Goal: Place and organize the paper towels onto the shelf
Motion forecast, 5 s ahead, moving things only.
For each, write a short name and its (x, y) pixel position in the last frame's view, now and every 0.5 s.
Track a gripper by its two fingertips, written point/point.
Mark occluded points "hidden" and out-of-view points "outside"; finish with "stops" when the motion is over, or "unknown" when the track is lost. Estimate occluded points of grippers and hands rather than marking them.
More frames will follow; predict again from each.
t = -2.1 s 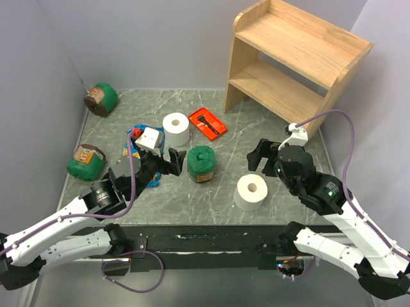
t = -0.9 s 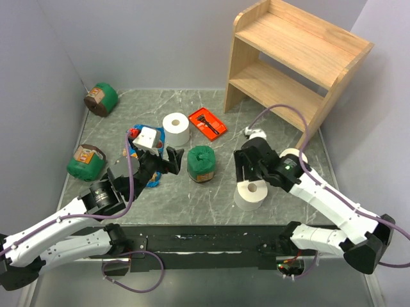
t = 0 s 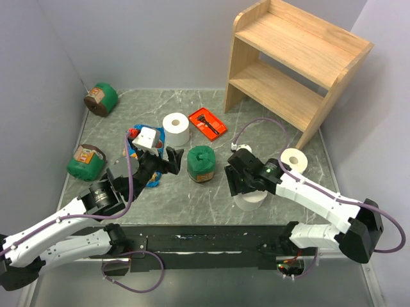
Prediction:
white paper roll: (250, 193) (250, 193) (250, 193) (250, 193) (264, 142) (301, 61) (324, 47) (330, 48) (333, 49) (340, 44) (340, 41)
robot's right gripper: (232, 191)/(247, 187) (234, 191)/(249, 187) (234, 191)/(249, 187) (239, 190)/(247, 188) (238, 133)/(248, 129) (280, 67)/(291, 61) (301, 58)/(313, 51) (306, 59)/(317, 52) (311, 60)/(324, 52) (317, 52)/(337, 43) (314, 59)/(336, 51)

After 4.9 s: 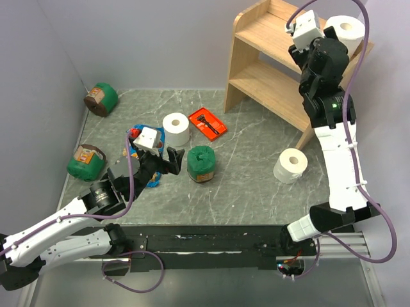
white paper roll: (290, 166) (290, 166) (290, 166) (290, 166) (290, 166) (290, 166) (289, 166) (278, 163) (256, 141) (267, 88) (284, 61)
robot's right gripper: (317, 54)/(338, 45) (283, 105)/(303, 98) (266, 156)/(278, 151) (275, 164)/(289, 161) (276, 162)/(291, 160) (277, 161)/(292, 159) (277, 162)/(288, 161) (268, 162)/(276, 161) (245, 145)/(253, 139) (257, 97)/(267, 89) (273, 66)/(282, 56)

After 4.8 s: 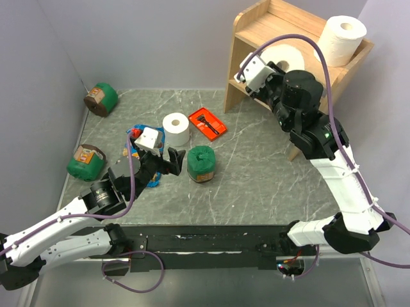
white paper roll: (282, 66) (289, 51) (295, 40) (299, 36) (303, 36) (307, 35) (302, 31) (299, 30) stops
robot's left gripper: (161, 142)/(184, 150) (160, 141)/(184, 150) (160, 141)/(183, 150) (160, 141)/(183, 150) (160, 141)/(184, 150) (159, 141)/(183, 149) (158, 141)/(183, 149) (158, 141)/(182, 149) (154, 140)/(178, 146) (137, 139)/(163, 141) (136, 138)/(162, 140)
robot's right gripper: (266, 80)/(276, 70) (275, 60)/(283, 50) (277, 54)/(285, 44) (284, 49)/(293, 39) (286, 45)/(300, 31) (286, 42)/(303, 27) (291, 35)/(311, 20) (270, 52)/(290, 39) (230, 130)/(245, 126) (189, 160)/(202, 153) (188, 166)/(200, 157)

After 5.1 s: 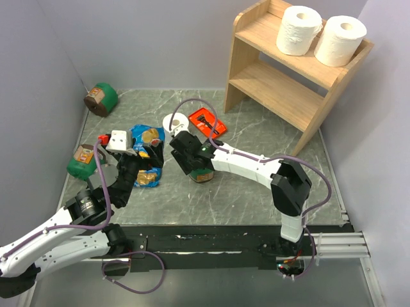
green wrapped roll: (201, 164) (201, 164) (210, 164) (254, 118) (282, 102) (294, 99) (297, 98) (299, 97) (308, 96) stops
robot's left gripper: (136, 138)/(162, 140) (137, 138)/(163, 140) (137, 138)/(163, 140) (137, 138)/(163, 141) (138, 138)/(164, 141) (139, 138)/(165, 141) (139, 138)/(165, 141) (139, 138)/(165, 141) (138, 138)/(164, 141) (141, 139)/(167, 141) (108, 138)/(129, 125)
robot's right gripper: (188, 167)/(200, 159) (190, 169)/(199, 162) (203, 167)/(209, 161) (243, 125)/(249, 119) (272, 105)/(278, 99) (280, 105)/(286, 100) (282, 105)/(292, 96) (284, 104)/(296, 94) (289, 102)/(301, 91) (262, 111)/(277, 101) (238, 151)/(261, 140)

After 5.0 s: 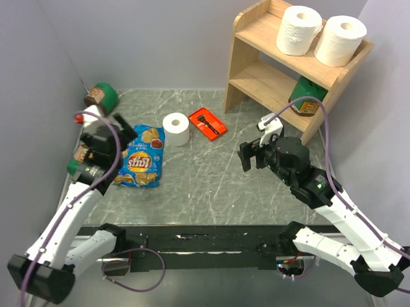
green wrapped roll: (86, 162) (86, 162) (86, 162) (87, 161) (92, 156) (91, 154) (100, 140) (134, 132) (191, 160) (218, 178) (220, 178)
robot's left gripper: (108, 138)/(129, 125) (75, 170)/(83, 149) (75, 178)/(77, 158) (83, 170)/(84, 152) (92, 166)/(93, 149) (90, 158)/(91, 149) (92, 147)/(94, 140) (124, 126)/(131, 122) (196, 162)/(206, 164) (215, 165)/(232, 171) (179, 128)/(200, 129)
robot's right gripper: (238, 151)/(260, 140) (232, 160)/(253, 148) (231, 162)/(251, 150) (232, 161)/(252, 150) (236, 161)/(257, 149) (237, 161)/(258, 149) (241, 160)/(263, 149) (248, 159)/(270, 148) (258, 158)/(281, 151) (260, 159)/(284, 153) (239, 166)/(259, 158)

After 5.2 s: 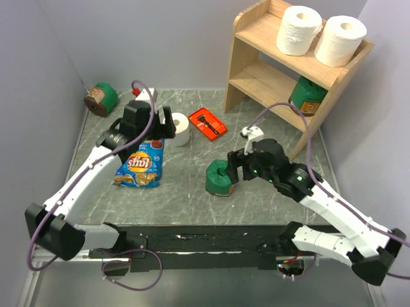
green wrapped roll: (220, 178) (220, 178) (220, 178) (220, 178) (225, 174) (240, 122) (267, 92) (268, 83) (269, 84) (274, 84) (277, 82)
robot's left gripper: (153, 129)/(175, 128) (128, 130)/(153, 126) stops
robot's right gripper: (225, 171)/(244, 163) (207, 177)/(224, 167) (206, 180)/(221, 171) (207, 183)/(220, 175) (213, 178)/(220, 173) (228, 133)/(234, 126) (254, 99)/(260, 92) (256, 90)/(261, 84) (256, 92)/(262, 85) (260, 91)/(268, 83) (261, 90)/(272, 78)

